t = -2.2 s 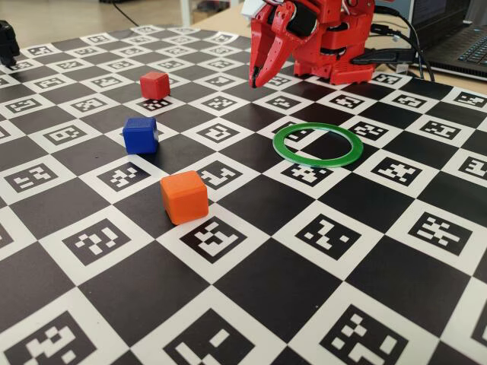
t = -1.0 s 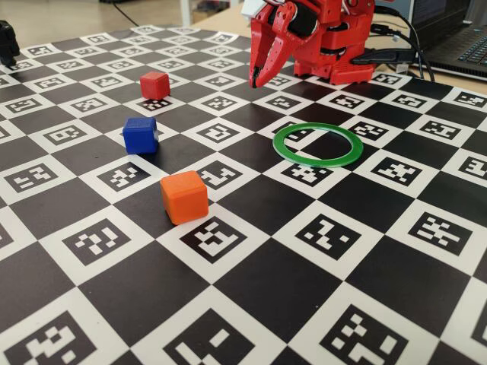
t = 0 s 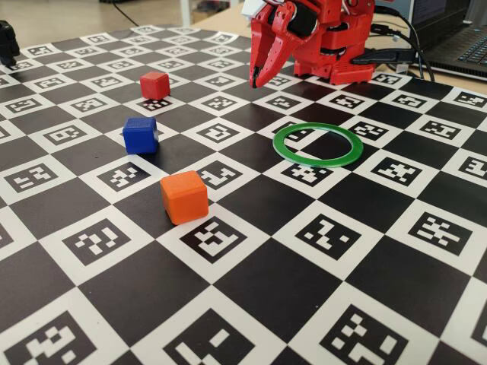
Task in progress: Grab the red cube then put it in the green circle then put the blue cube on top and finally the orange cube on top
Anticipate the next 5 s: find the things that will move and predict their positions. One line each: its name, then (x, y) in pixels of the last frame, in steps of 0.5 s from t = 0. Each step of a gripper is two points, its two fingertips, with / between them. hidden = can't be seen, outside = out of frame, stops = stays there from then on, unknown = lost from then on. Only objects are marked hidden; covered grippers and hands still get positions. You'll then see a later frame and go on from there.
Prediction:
red robot gripper: (257, 87)/(253, 87) (257, 87)/(253, 87) (257, 87)/(253, 87) (252, 58)/(249, 57) (247, 29)/(245, 27) outside (133, 18)/(169, 16) (134, 63)/(168, 54) (134, 82)/(167, 70) (132, 95)/(165, 81) (148, 95)/(167, 84)

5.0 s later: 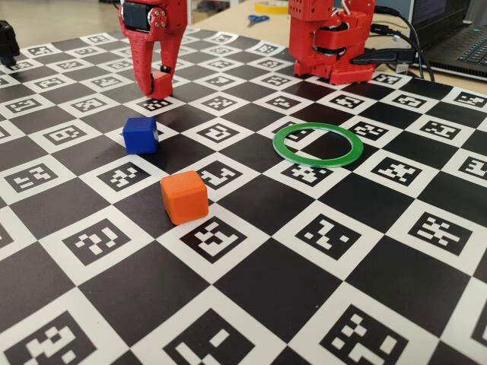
red cube: (158, 85) (177, 57) (211, 19) (274, 9) (311, 33) (314, 80) (318, 117) (321, 129) stops
red robot gripper: (148, 95)/(167, 84) (164, 68)/(185, 54) (195, 28)/(220, 15) (260, 17)/(283, 4) (296, 42)/(322, 27) (295, 91)/(324, 74) (304, 129)/(329, 111) (307, 142)/(331, 122) (310, 146)/(333, 125) (308, 142)/(333, 121) (290, 99)/(322, 87)

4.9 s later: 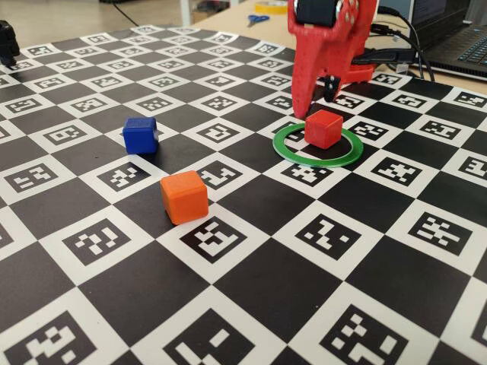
blue cube: (141, 135) (141, 135) (141, 135) (141, 135) (141, 135) (141, 135) (141, 135) (141, 135) (142, 135) (154, 49) hidden
red robot gripper: (300, 119)/(330, 102) (250, 23)/(294, 28) (192, 35)/(245, 42) (130, 73)/(192, 78) (95, 103)/(160, 105) (99, 119)/(161, 120) (103, 134)/(163, 135) (110, 142)/(162, 141) (120, 142)/(162, 142) (128, 56)/(174, 62) outside

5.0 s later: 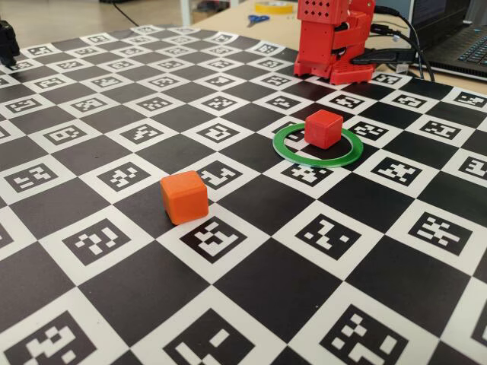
blue cube: hidden hidden (322, 30) (327, 65) (326, 89) (329, 98) (329, 102) stops
red robot gripper: outside outside (307, 42)/(336, 25) (312, 78)/(337, 59) (313, 103)/(335, 83) (316, 112)/(338, 92) (317, 117)/(338, 96) (318, 120)/(342, 99) (310, 115)/(340, 95) (299, 96)/(331, 83) (265, 111)/(310, 98)

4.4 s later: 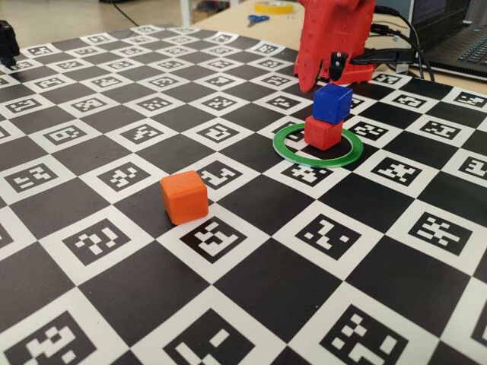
orange cube: (184, 198) (184, 198) (184, 198) (184, 198) (184, 198) (184, 198) (186, 196) (193, 168) (202, 134) (211, 99) (279, 41)
red robot gripper: (306, 93)/(335, 81) (272, 108)/(314, 95) (237, 123)/(294, 110) (172, 151)/(245, 144) (134, 185)/(211, 179) (130, 203)/(207, 195) (150, 205)/(207, 196) (163, 176)/(214, 170) (172, 141)/(223, 137) (181, 105)/(231, 104) (252, 47)/(297, 41)

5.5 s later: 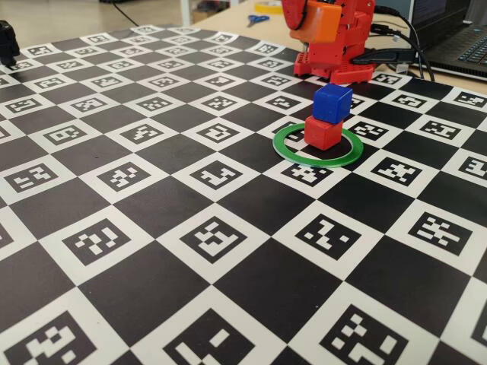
orange cube: (316, 22) (335, 44) (337, 63) (338, 71) (339, 73) stops
red robot gripper: (294, 30)/(329, 19) (317, 53)/(345, 39) (319, 72)/(345, 55) (321, 81)/(346, 63) (322, 83)/(346, 65) (314, 69)/(342, 57) (303, 50)/(336, 45) (295, 36)/(331, 36) outside (234, 30)/(231, 29) (228, 73)/(224, 73)

